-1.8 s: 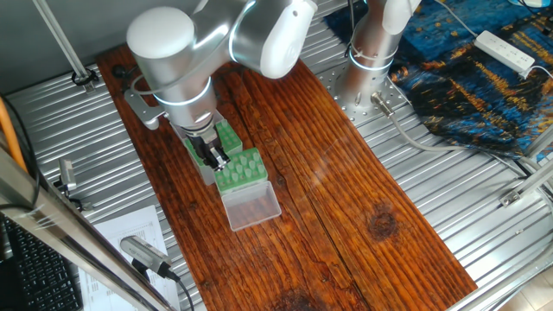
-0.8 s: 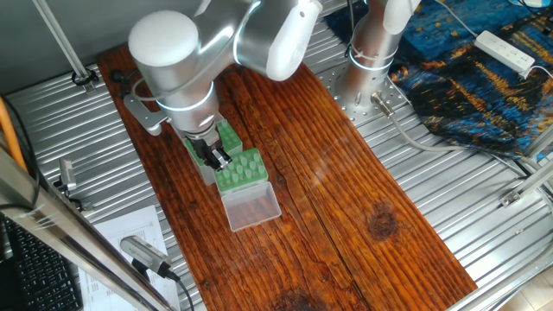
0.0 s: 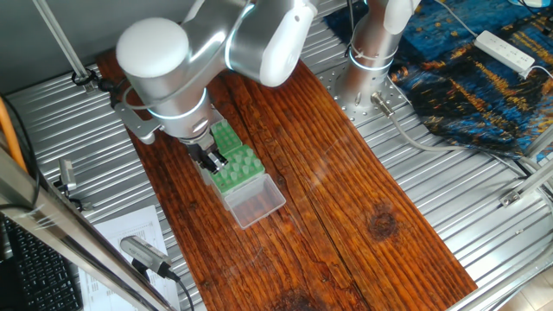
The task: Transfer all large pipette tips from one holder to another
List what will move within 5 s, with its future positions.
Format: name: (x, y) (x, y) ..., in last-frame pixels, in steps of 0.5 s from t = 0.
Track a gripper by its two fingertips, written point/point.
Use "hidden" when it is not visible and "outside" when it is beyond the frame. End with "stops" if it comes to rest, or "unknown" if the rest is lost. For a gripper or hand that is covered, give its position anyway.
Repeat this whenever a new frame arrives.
large clear pipette tip: (219, 180) (218, 180) (216, 178) (214, 176) (213, 173) (211, 170) (209, 165) (206, 161) (201, 157) (197, 148) (192, 138)
gripper: (212, 169)/(210, 167) (211, 169)/(209, 167) (210, 168)/(207, 166) (208, 165)/(206, 163) (206, 161)/(203, 159) (202, 157)/(200, 155) (201, 153)/(199, 151) (197, 149)/(194, 147) (192, 147)/(190, 145) (190, 142)/(187, 140) (184, 129)/(182, 128)

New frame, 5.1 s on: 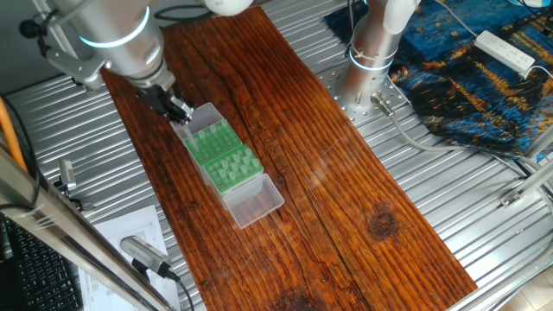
large clear pipette tip: (191, 136) (185, 131) (180, 127) (177, 123) (180, 121) (180, 122) (180, 122) (181, 124) (191, 144) (194, 149) (194, 149)
gripper: (182, 126)/(179, 124) (174, 115)/(171, 114) (169, 112)/(166, 111) (170, 110)/(167, 109) (174, 109)/(171, 108) (174, 110)/(171, 109) (174, 111)/(171, 110) (175, 113)/(172, 112) (176, 113)/(173, 111) (181, 116)/(173, 113) (193, 134)/(186, 131)

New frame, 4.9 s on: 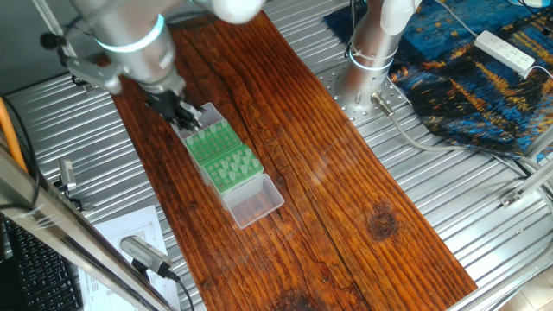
gripper: (190, 131)/(182, 128) (206, 147)/(200, 144) (220, 161)/(214, 157) (219, 171)/(213, 166) (220, 172)/(215, 167) (221, 175)/(216, 171) (222, 177)/(217, 172) stops

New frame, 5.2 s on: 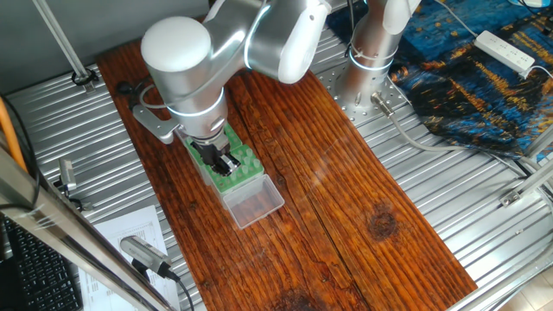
large clear pipette tip: (227, 182) (224, 179) (221, 175) (219, 171) (218, 167) (216, 157) (214, 143) (212, 129) (209, 115) (208, 108) (206, 108)
gripper: (222, 174)/(220, 172) (220, 170)/(218, 168) (215, 166)/(213, 164) (214, 162)/(211, 160) (211, 154)/(208, 153) (205, 143)/(202, 141) (201, 132)/(198, 130) (203, 115)/(200, 114) (202, 97)/(198, 96) stops

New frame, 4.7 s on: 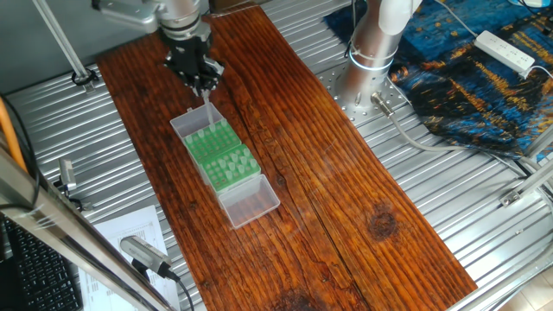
large clear pipette tip: (208, 107) (205, 109) (206, 109) (213, 108) (217, 109) (219, 109) (221, 110) (221, 110) (219, 111) (219, 119) (220, 127)
gripper: (203, 94)/(200, 94) (199, 97)/(196, 96) (203, 96)/(200, 95) (211, 95)/(208, 95) (214, 97)/(210, 96) (216, 97)/(213, 97) stops

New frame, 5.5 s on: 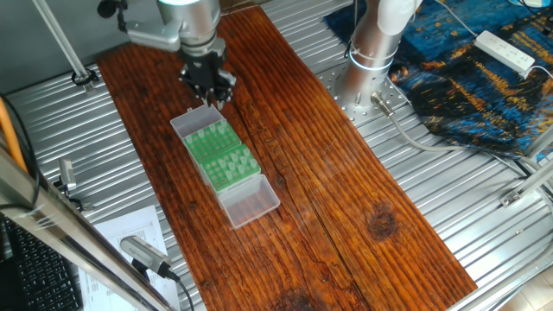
gripper: (218, 107)/(210, 105) (215, 127)/(207, 125) (218, 150)/(211, 148) (227, 168)/(219, 166) (229, 170)/(221, 168) (228, 175)/(221, 173) (229, 178)/(222, 176) stops

